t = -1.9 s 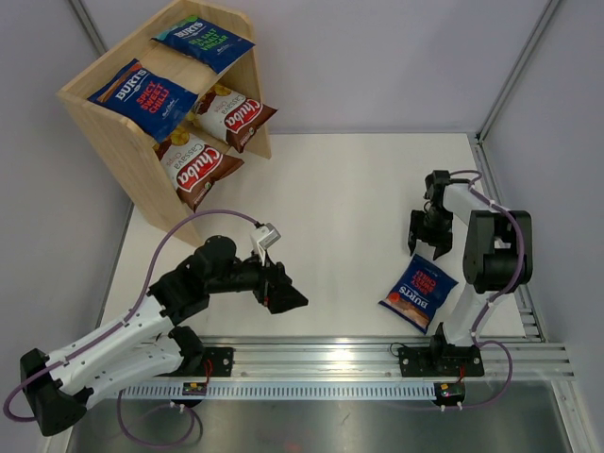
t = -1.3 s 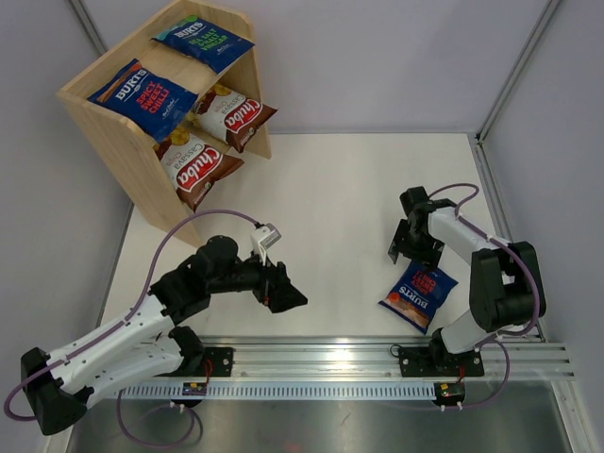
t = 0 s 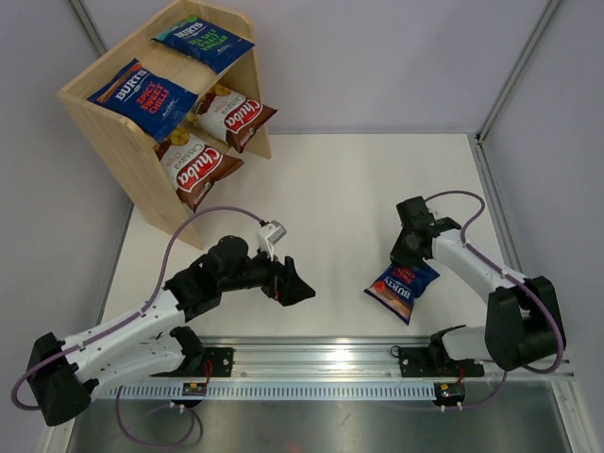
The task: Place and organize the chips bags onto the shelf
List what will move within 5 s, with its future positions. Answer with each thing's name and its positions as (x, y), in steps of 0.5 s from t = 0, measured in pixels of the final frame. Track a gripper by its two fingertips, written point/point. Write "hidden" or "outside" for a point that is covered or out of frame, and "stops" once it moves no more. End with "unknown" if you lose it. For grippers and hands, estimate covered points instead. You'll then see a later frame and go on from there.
blue Burts spicy sweet chilli chips bag: (402, 287) (372, 253) (361, 233) (356, 221) (355, 224) (336, 223) (339, 232) (294, 120) (196, 51) (159, 50) (159, 54)
robot's left gripper: (296, 277)/(315, 291) (315, 261)/(338, 273) (334, 248)/(360, 263) (338, 234)/(360, 244) (347, 237)/(349, 238) (329, 238)/(329, 238) (329, 253)/(329, 253) (301, 139)/(301, 139) (208, 55)/(208, 55) (171, 46)/(171, 46) (172, 52)/(172, 52)
robot's right gripper: (395, 263)/(396, 264) (377, 235)/(377, 235) (368, 213)/(368, 213) (365, 207)/(365, 207) (364, 204)/(364, 204) (365, 195)/(394, 199) (371, 225)/(398, 216) (427, 218)/(459, 214) (417, 228)/(448, 224) (412, 234)/(441, 229) (418, 239)/(446, 233)

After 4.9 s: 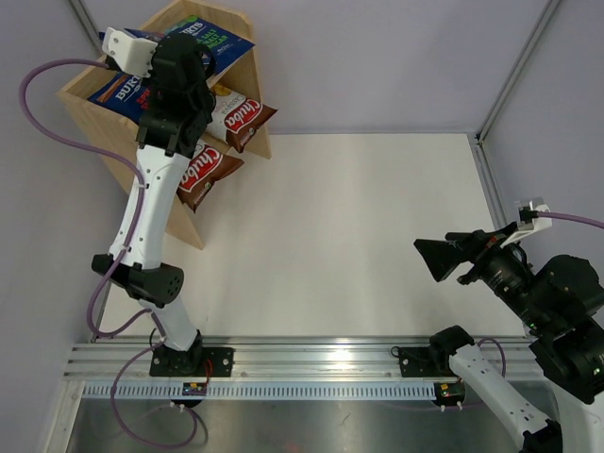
robot's left gripper: (171, 50)/(171, 50) (180, 56)/(180, 56) (186, 68)/(192, 50) (177, 62)/(193, 31) (181, 64)/(203, 33) (176, 64)/(204, 36) (159, 69)/(191, 44) (130, 48)/(142, 39) (130, 41)/(134, 37) (141, 58)/(142, 57) (146, 63)/(152, 57)
robot's right gripper: (417, 239)/(446, 233) (420, 241)/(449, 234) (423, 243)/(452, 235) (424, 244)/(453, 236) (424, 245)/(453, 236) (422, 246)/(450, 237) (418, 247)/(445, 237) (416, 249)/(443, 238) (412, 249)/(438, 239) (409, 248)/(434, 237) (408, 248)/(433, 238)

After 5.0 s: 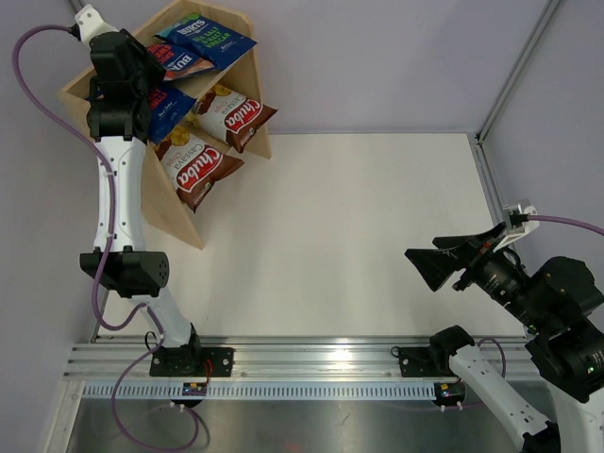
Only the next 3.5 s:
robot's left gripper: (145, 62)/(153, 56) (125, 58)/(151, 37) (110, 97)/(145, 71) (142, 210)/(180, 200) (177, 249)/(211, 251) (169, 245)/(204, 244) (174, 247)/(208, 245) (180, 244)/(213, 245)
robot's right gripper: (408, 248)/(433, 238) (405, 245)/(430, 235) (410, 233)/(439, 227) (428, 225)/(465, 226) (431, 240)/(469, 241) (433, 243)/(471, 245) stops

